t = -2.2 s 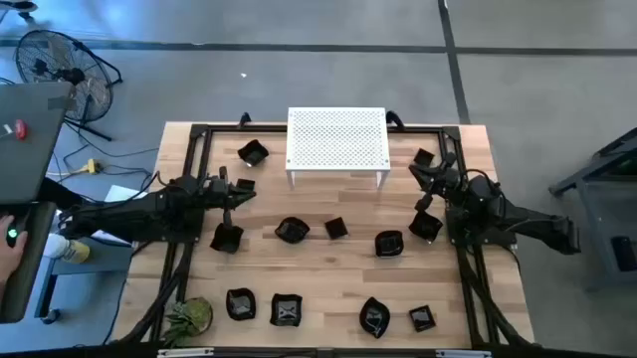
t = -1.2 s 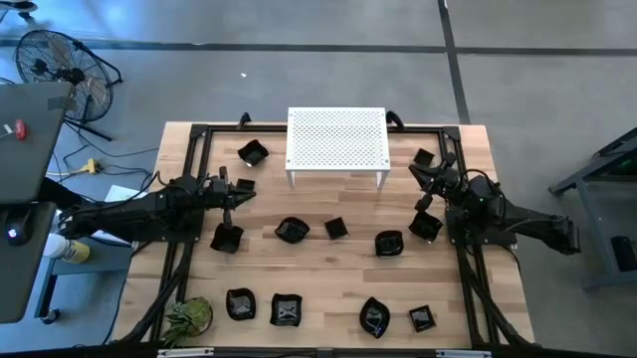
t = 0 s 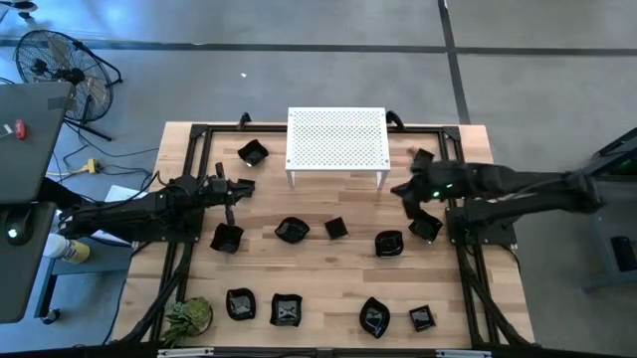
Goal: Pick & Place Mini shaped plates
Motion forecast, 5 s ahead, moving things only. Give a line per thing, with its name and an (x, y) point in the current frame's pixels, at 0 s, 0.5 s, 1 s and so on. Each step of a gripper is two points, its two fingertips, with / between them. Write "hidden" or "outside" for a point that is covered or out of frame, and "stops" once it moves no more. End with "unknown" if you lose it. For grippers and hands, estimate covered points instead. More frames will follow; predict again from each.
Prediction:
black leaf-shaped mini plate: (389, 244) (389, 244) (389, 244) (389, 244) (389, 244) (389, 244) (389, 244) (388, 242) (386, 240) (384, 241) (372, 230)
robot's right gripper: (388, 195)/(388, 195) (393, 232)/(393, 229) (398, 240)/(396, 233) (400, 244)/(397, 233) (392, 239)/(390, 230) (387, 238)/(387, 233) (385, 236)/(384, 233) (383, 234)/(383, 230) (382, 231)/(382, 224) (382, 231)/(382, 231) (380, 232)/(380, 232)

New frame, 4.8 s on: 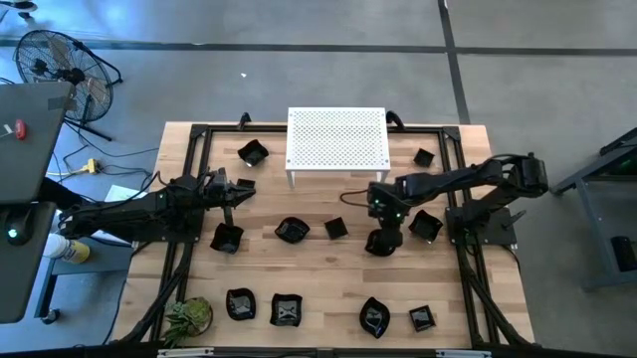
black leaf-shaped mini plate: (381, 243) (358, 211) (339, 149) (337, 137) stops
robot's right gripper: (381, 232)/(381, 232) (364, 206)/(364, 206) (347, 129)/(347, 129) (344, 124)/(344, 124) (342, 123)/(344, 120) (355, 140)/(355, 139) (384, 187)/(384, 187) (402, 225)/(405, 220) (411, 233)/(415, 227) (414, 237)/(417, 233) (404, 236)/(405, 235)

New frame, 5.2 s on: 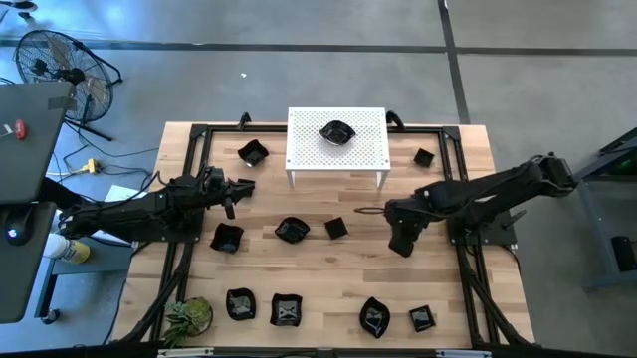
black flared mini bowl: (412, 220) (388, 176) (360, 148) (359, 149) (359, 149) (361, 149) (365, 143) (370, 135) stops
robot's right gripper: (395, 235)/(396, 235) (377, 174)/(377, 173) (373, 138)/(373, 138) (376, 137)/(379, 134) (371, 147)/(378, 144) (370, 151)/(373, 150) (379, 140)/(379, 140) (380, 129)/(380, 129) (380, 126)/(381, 125) (379, 126)/(381, 124) (377, 150)/(377, 150)

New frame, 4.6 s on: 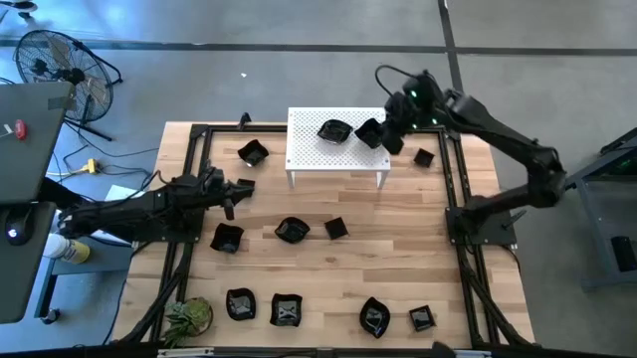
small black square plate: (245, 187) (245, 187) (245, 187) (245, 187) (243, 190) (256, 159) (282, 127) (287, 130) (292, 132) (297, 134) (302, 134)
robot's left gripper: (254, 190)/(254, 190) (242, 188)/(242, 188) (233, 183)/(238, 184) (234, 181)/(240, 181) (239, 185)/(239, 185) (250, 152)/(250, 152) (278, 125)/(278, 125) (290, 131)/(290, 131) (288, 131)/(289, 130) (287, 131)/(289, 130) (290, 126)/(292, 126)
robot's right gripper: (379, 129)/(379, 128) (378, 154)/(378, 153) stops

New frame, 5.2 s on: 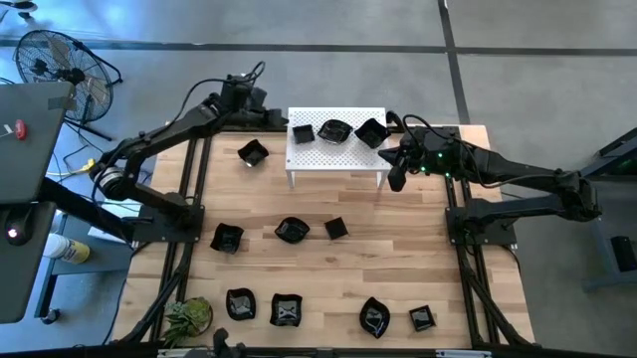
black flared mini bowl: (253, 153) (253, 153) (252, 152) (250, 151) (249, 150) (248, 149) (246, 148) (247, 150) (248, 164) (268, 169) (293, 170)
robot's left gripper: (286, 121)/(288, 121) (258, 133)/(258, 133) (247, 145)/(252, 146) (240, 145)/(248, 149) (236, 143)/(244, 146) (235, 139)/(243, 142) (236, 144)/(237, 144) (237, 142)/(237, 142) (236, 159)/(236, 159) (246, 167)/(246, 167) (279, 167)/(279, 167)
robot's right gripper: (378, 153)/(378, 153) (378, 154)/(378, 154) (378, 154)/(378, 154) (377, 155)/(378, 154) (377, 154)/(377, 154) (377, 154)/(377, 154) (377, 154)/(377, 154) (377, 154)/(377, 154) (377, 155)/(377, 155) (372, 159)/(372, 159) (341, 165)/(343, 162)

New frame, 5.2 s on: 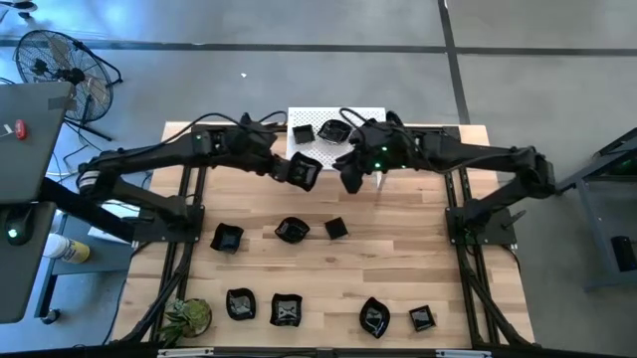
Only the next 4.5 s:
black flared mini bowl: (304, 171) (311, 167) (315, 166) (315, 167) (316, 168) (329, 154) (369, 123) (374, 124) (372, 130) (372, 132)
robot's left gripper: (290, 166)/(290, 166) (301, 160)/(301, 160) (300, 160)/(300, 160) (300, 159)/(300, 159) (297, 159)/(300, 161) (285, 138)/(290, 143) (299, 147)/(299, 147) (285, 148)/(285, 148) stops
robot's right gripper: (333, 167)/(336, 162) (328, 164)/(329, 160) (327, 159)/(330, 152) (327, 158)/(327, 158) (327, 158)/(327, 158) (342, 139)/(342, 139) (384, 116)/(384, 116) (388, 120)/(388, 120) (384, 124)/(384, 124) (384, 120)/(388, 118)

